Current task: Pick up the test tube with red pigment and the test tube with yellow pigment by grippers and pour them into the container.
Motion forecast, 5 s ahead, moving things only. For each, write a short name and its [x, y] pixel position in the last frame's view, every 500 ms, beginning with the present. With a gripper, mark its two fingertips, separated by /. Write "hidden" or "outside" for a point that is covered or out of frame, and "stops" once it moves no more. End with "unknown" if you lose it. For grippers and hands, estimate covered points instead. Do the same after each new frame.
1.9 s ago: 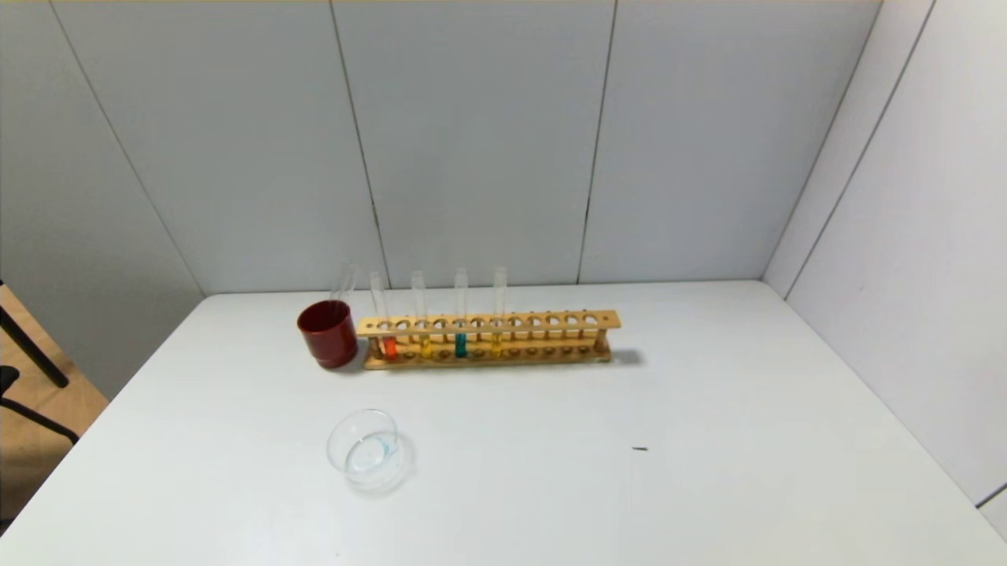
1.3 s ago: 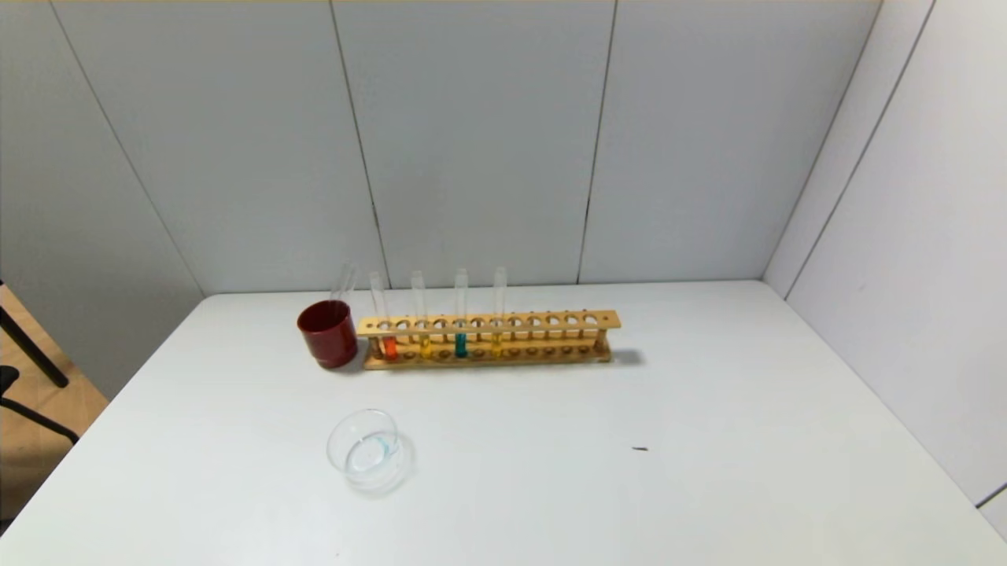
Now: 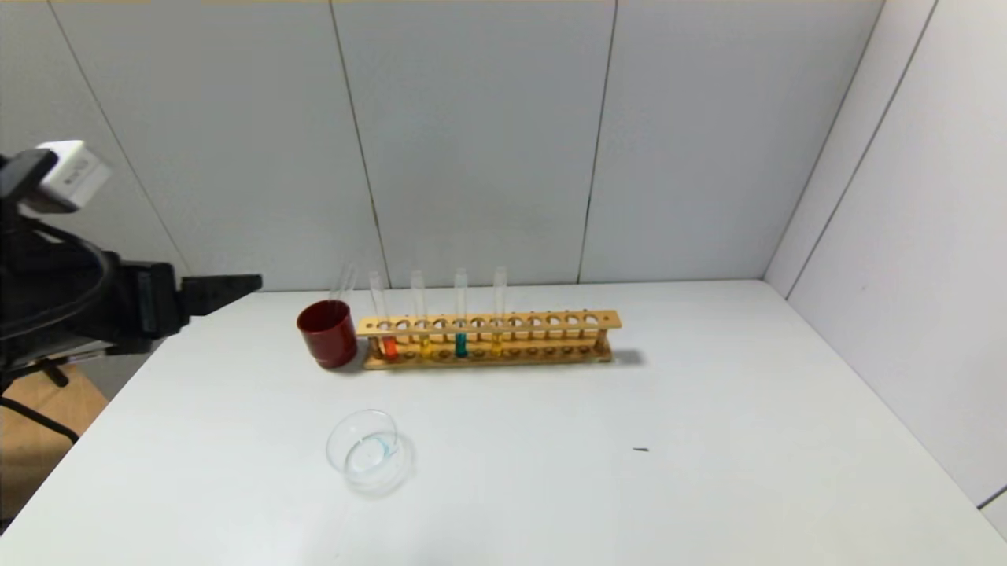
test tube with red pigment: [382, 316] [382, 316] [382, 316] [382, 316] [382, 316] [383, 316] [384, 316] [365, 280] [299, 209] [263, 274] [260, 288]
robot's left gripper: [170, 267]/[256, 270] [289, 275]/[355, 276] [324, 287]/[383, 286] [341, 290]/[398, 288] [350, 290]/[403, 288] [374, 293]/[391, 292] [378, 292]/[387, 291] [361, 247]/[370, 247] [293, 183]/[305, 185] [260, 251]/[272, 257] [276, 275]/[284, 287]

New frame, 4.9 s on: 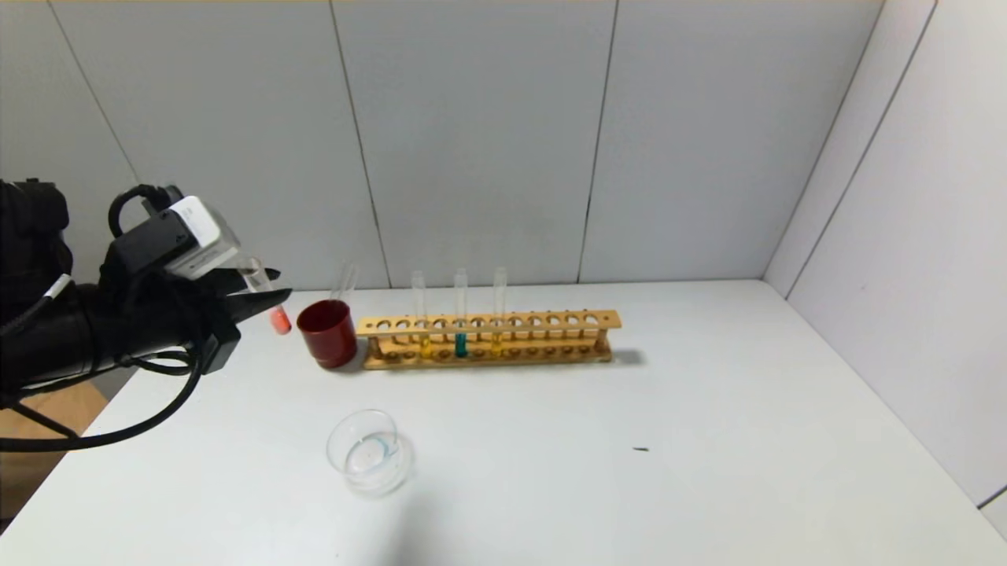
test tube with red pigment: [261, 286] [254, 296] [264, 327] [283, 330] [298, 336] [312, 324] [322, 330] [326, 329] [327, 329] [334, 327] [341, 324]
robot's left gripper: [274, 273]/[282, 284] [281, 293]/[286, 306] [284, 305]/[285, 319] [300, 315]/[299, 328] [311, 330]/[309, 341] [325, 325]/[322, 335] [337, 333]/[333, 342] [340, 332]/[336, 340] [342, 332]/[336, 339] [347, 329]/[342, 337] [354, 318]/[348, 325]

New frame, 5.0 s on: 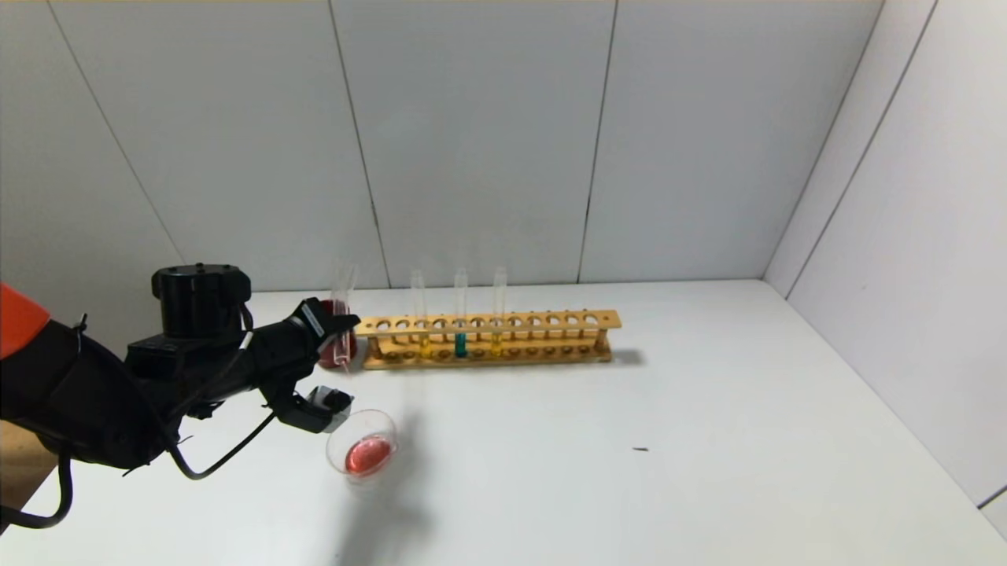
test tube with red pigment: [341, 324] [340, 308] [338, 292] [332, 278] [310, 270] [287, 262] [273, 257] [284, 262] [296, 274] [303, 291] [310, 298]
robot's left gripper: [354, 318]/[348, 325] [352, 306]/[346, 312] [357, 292]/[351, 298] [340, 286]/[334, 294] [278, 292]/[279, 304] [261, 256]/[273, 262] [261, 233]/[274, 234] [277, 234]/[289, 234] [287, 250]/[298, 250] [296, 266]/[306, 266] [301, 271]/[311, 271]

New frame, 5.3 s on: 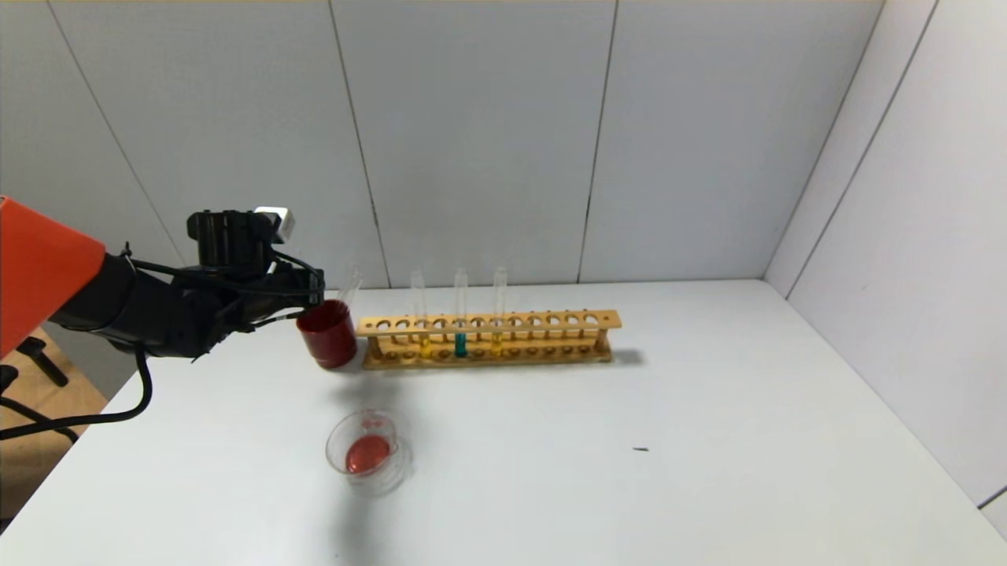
test tube with red pigment: [312, 300] [308, 318] [307, 324] [307, 324] [307, 324] [307, 324] hidden hidden hidden hidden hidden
robot's left gripper: [302, 272]/[312, 272] [291, 269]/[325, 270] [271, 255]/[334, 257] [246, 238]/[318, 242] [232, 282]/[314, 295] [281, 327]/[362, 345] [337, 317]/[410, 329] [376, 304]/[441, 309] [383, 296]/[445, 296] stops

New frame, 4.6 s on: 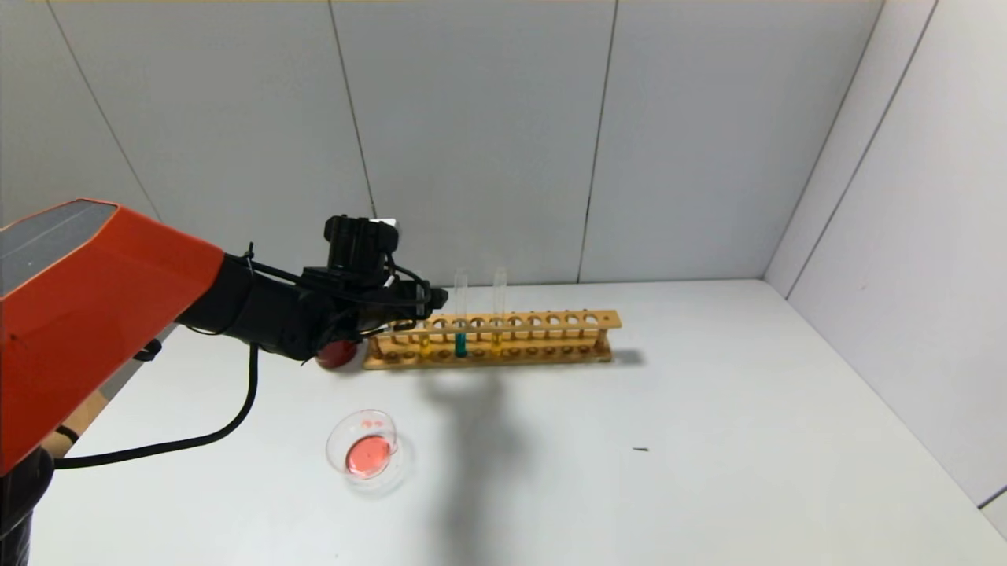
test tube with yellow pigment: [422, 316] [422, 316] [422, 316] [420, 306] [410, 278] [381, 243] [352, 262] [329, 312] [324, 317] [318, 322] [312, 345]
robot's left gripper: [385, 288]/[445, 288] [390, 293]/[447, 293] [410, 297]/[429, 297] [415, 296]/[424, 297] [410, 264]/[420, 265] [387, 215]/[398, 217] [354, 239]/[366, 242] [341, 297]/[350, 306] [337, 306]/[340, 319] [333, 304]/[334, 318] [324, 334]/[322, 347]

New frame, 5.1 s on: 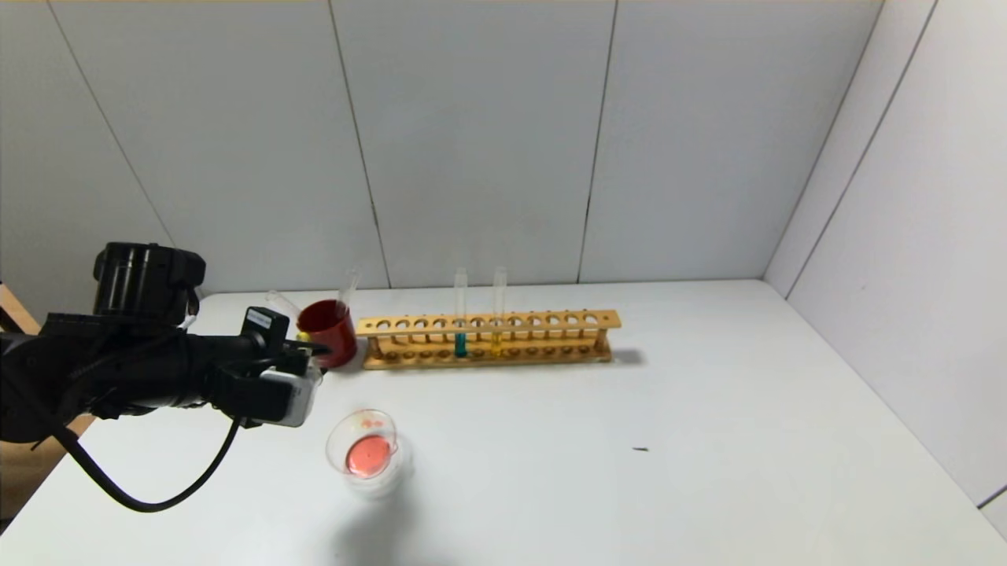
test tube with yellow pigment: [310, 354] [306, 345] [313, 342] [322, 339] [328, 334] [341, 339] [346, 344] [342, 339] [345, 330] [346, 323] [345, 320]
robot's left gripper: [324, 349]/[322, 361] [317, 339]/[313, 350] [329, 342]/[325, 353] [336, 337]/[331, 347] [342, 332]/[336, 341] [353, 334]/[347, 341] [365, 340]/[358, 347] [356, 337]/[349, 344] [358, 322]/[351, 328] stops

